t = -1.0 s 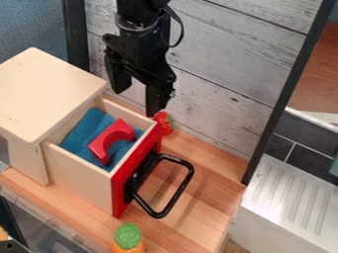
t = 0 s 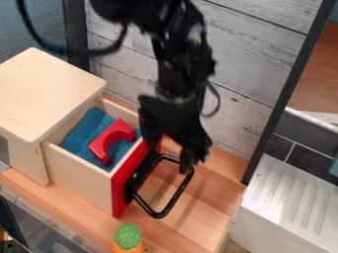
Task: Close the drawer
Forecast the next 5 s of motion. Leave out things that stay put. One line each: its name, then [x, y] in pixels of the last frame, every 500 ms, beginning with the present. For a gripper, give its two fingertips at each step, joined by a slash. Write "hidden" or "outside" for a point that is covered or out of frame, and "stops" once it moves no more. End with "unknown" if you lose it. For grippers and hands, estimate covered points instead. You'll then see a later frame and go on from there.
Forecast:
wooden drawer with red front and black handle: [108, 156] [108, 156] [108, 156] [108, 156] [108, 156] [93, 148] [59, 132] [57, 131] [48, 127] stops
black robot gripper: [151, 145]/[185, 172] [189, 172]/[217, 206] [209, 175]/[217, 206] [219, 175]/[209, 202] [206, 186]/[195, 216] [184, 180]/[173, 209] [151, 158]/[139, 186] [143, 153]/[129, 181] [108, 149]/[88, 177] [106, 149]/[85, 175] [135, 131]/[129, 161]

